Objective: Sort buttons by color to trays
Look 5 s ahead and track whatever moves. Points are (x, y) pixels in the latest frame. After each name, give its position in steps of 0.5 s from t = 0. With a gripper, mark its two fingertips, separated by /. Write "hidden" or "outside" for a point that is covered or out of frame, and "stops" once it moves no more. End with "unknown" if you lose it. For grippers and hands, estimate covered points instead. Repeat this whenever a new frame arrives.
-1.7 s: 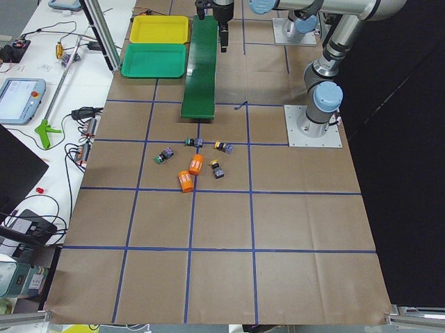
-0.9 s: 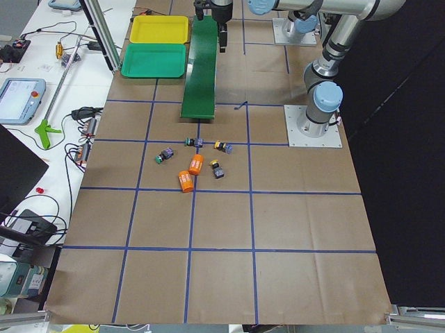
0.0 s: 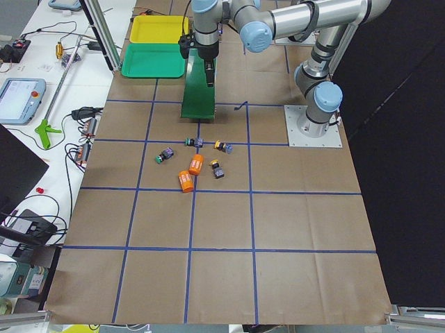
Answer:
green push button: (194, 142) (194, 142) (194, 142) (194, 141) (194, 134) (194, 127) (194, 120) (195, 105) (196, 100) (197, 96) (199, 92)
robot's left gripper: (208, 91)/(207, 75) (198, 123)/(198, 107) (200, 142)/(200, 126) (199, 149)/(199, 134) (197, 149)/(197, 139) (196, 145)/(196, 138) (194, 127)/(198, 121) (192, 108)/(200, 106) (194, 100)/(203, 100) (196, 96)/(204, 96) (192, 94)/(207, 95)

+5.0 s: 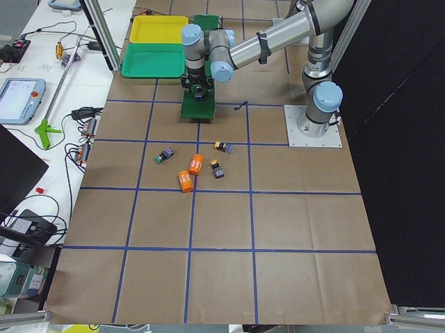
green push button: (199, 92) hidden hidden hidden (201, 67) (202, 62) (203, 55) hidden hidden hidden hidden
yellow push button with blue base: (223, 147) (223, 147) (223, 147) (223, 147) (223, 147) (219, 140) (214, 132) (208, 114) (205, 96) (203, 93) (201, 92)
robot's left gripper: (192, 94)/(207, 95) (192, 102)/(209, 100) (199, 125)/(214, 116) (213, 141)/(224, 128) (222, 155)/(230, 142) (227, 153)/(230, 147) (218, 146)/(222, 141) (206, 118)/(212, 115) (203, 98)/(210, 98) (199, 97)/(205, 97) (193, 95)/(206, 95)
robot's right gripper: outside outside outside outside outside outside (218, 7)/(204, 3) (214, 20)/(199, 16) (209, 28)/(194, 24) (211, 35)/(196, 32) (211, 36)/(198, 34)

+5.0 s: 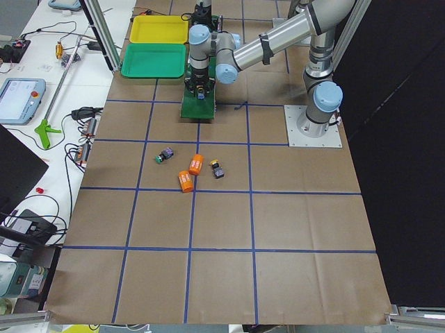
green push button: hidden hidden (195, 14) (185, 28) (175, 43) (166, 56) stops
yellow push button with blue base: (201, 92) hidden hidden hidden hidden (204, 55) (204, 50) (205, 44) (205, 39) (206, 33) hidden
yellow push button with dark base: (217, 169) (217, 169) (217, 169) (217, 169) (217, 169) (216, 167) (212, 157) (207, 147) (203, 129) (198, 102) (200, 94)
robot's left gripper: (194, 96)/(206, 96) (186, 103)/(205, 100) (186, 133)/(203, 123) (195, 162)/(210, 149) (206, 174)/(221, 162) (213, 178)/(227, 167) (215, 176)/(224, 170) (209, 166)/(217, 161) (194, 131)/(203, 129) (192, 103)/(200, 104) (198, 98)/(206, 98)
robot's right gripper: (211, 37)/(198, 34) (205, 30)/(198, 29) (197, 18)/(191, 16) (178, 27)/(172, 24) (170, 49)/(164, 47) (174, 49)/(161, 44) (184, 32)/(169, 30) (203, 23)/(188, 23) (209, 30)/(194, 28) (210, 34)/(196, 34) (207, 35)/(196, 35)

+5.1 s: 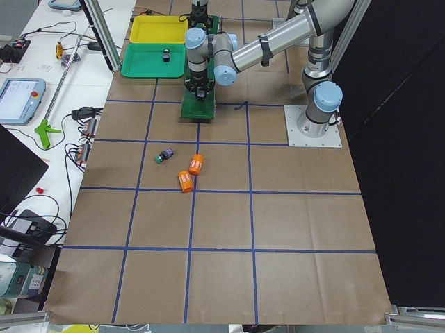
yellow push button with blue base: hidden hidden (189, 2) (183, 14) (177, 26) (172, 35) stops
yellow push button with dark base: (201, 93) hidden hidden hidden hidden (203, 63) (203, 57) (204, 52) hidden hidden hidden
orange cylinder: (196, 164) (196, 164) (196, 164) (196, 164) (196, 164) (196, 165) (194, 165) (193, 162) (195, 139) (197, 116) (200, 95)
robot's left gripper: (198, 98)/(206, 98) (191, 96)/(205, 96) (189, 117)/(207, 112) (194, 140)/(211, 133) (193, 150)/(212, 146) (188, 157)/(207, 159) (187, 163)/(204, 165) (190, 163)/(200, 165) (191, 147)/(201, 148) (191, 114)/(201, 114) (196, 96)/(205, 96)
robot's right gripper: (204, 33)/(197, 33) (202, 23)/(197, 23) (194, 11)/(188, 10) (175, 24)/(170, 23) (173, 35)/(168, 35) (177, 29)/(162, 28) (190, 18)/(174, 18) (199, 19)/(183, 18) (206, 30)/(191, 28) (212, 35)/(197, 33) (210, 37)/(196, 36)

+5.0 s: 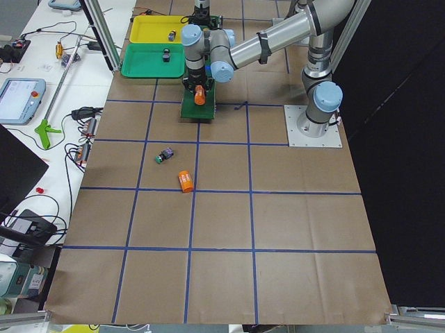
yellow push button with dark base: hidden hidden (198, 21) (186, 20) (174, 19) (168, 22) (166, 30) (165, 34) stops
orange cylinder: (200, 95) (202, 93) (204, 90) (204, 83) (204, 77) (205, 70) (205, 64) (206, 58) (206, 53) (207, 47) (207, 44)
orange cylinder: (186, 181) (186, 181) (186, 181) (186, 181) (186, 181) (186, 181) (186, 181) (185, 180) (184, 179) (182, 158) (184, 128)
robot's left gripper: (195, 97)/(205, 97) (199, 97)/(208, 96) (192, 97)/(210, 96) (188, 123)/(207, 118) (186, 150)/(204, 141) (177, 166)/(196, 158) (176, 182)/(195, 174) (177, 185)/(194, 178) (180, 183)/(190, 179) (176, 162)/(187, 159) (177, 121)/(187, 120)
robot's right gripper: (211, 37)/(196, 36) (207, 31)/(196, 31) (205, 25)/(198, 25) (200, 17)/(194, 16) (178, 15)/(172, 13) (169, 23)/(163, 22) (168, 28)/(160, 25) (170, 12)/(156, 7) outside outside outside

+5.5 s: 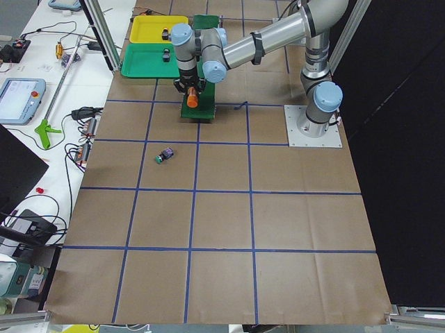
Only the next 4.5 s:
orange cylinder: hidden hidden (209, 26) (209, 21) (210, 16) (210, 13) stops
orange cylinder: (192, 97) (197, 96) (201, 92) (201, 86) (202, 79) (203, 72) (204, 66) (204, 59) (205, 53) (205, 49)
green push button: (164, 155) (164, 155) (164, 155) (164, 155) (164, 155) (164, 155) (164, 155) (164, 156) (167, 150) (173, 136)
robot's left gripper: (187, 100)/(197, 100) (195, 97)/(205, 96) (193, 97)/(207, 96) (181, 109)/(200, 106) (169, 128)/(189, 128) (159, 139)/(176, 145) (157, 148)/(173, 155) (161, 151)/(173, 157) (164, 150)/(172, 153) (174, 128)/(182, 130)

